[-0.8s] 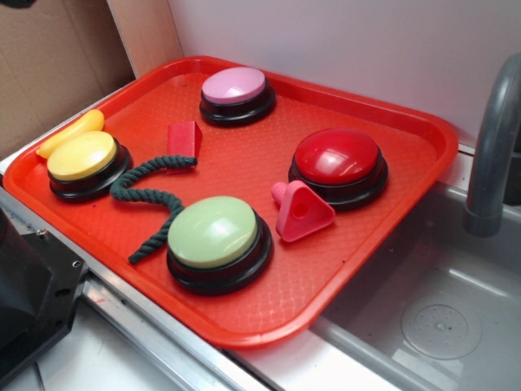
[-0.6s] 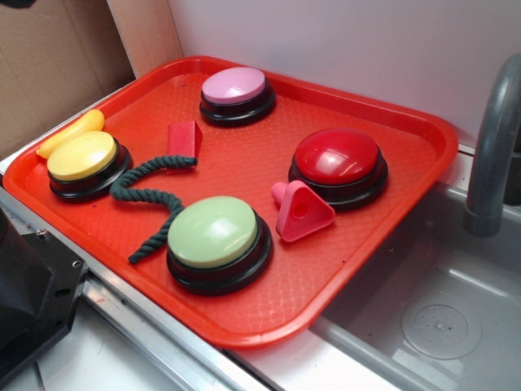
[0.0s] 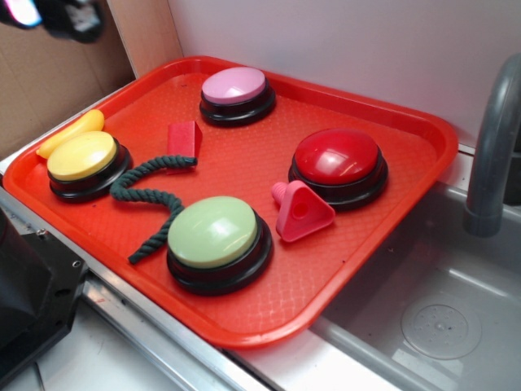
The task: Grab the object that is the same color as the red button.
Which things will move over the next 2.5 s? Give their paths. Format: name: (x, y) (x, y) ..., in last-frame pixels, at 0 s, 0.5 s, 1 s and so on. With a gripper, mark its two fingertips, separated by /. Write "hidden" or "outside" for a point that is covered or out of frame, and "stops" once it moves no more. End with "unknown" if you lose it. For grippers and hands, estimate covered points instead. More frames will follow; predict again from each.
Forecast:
robot's right gripper: (41, 28)/(89, 37) (115, 88)/(177, 91) (136, 118)/(196, 117) (154, 138)/(210, 136) (164, 144)/(219, 143) (174, 148)/(216, 147)

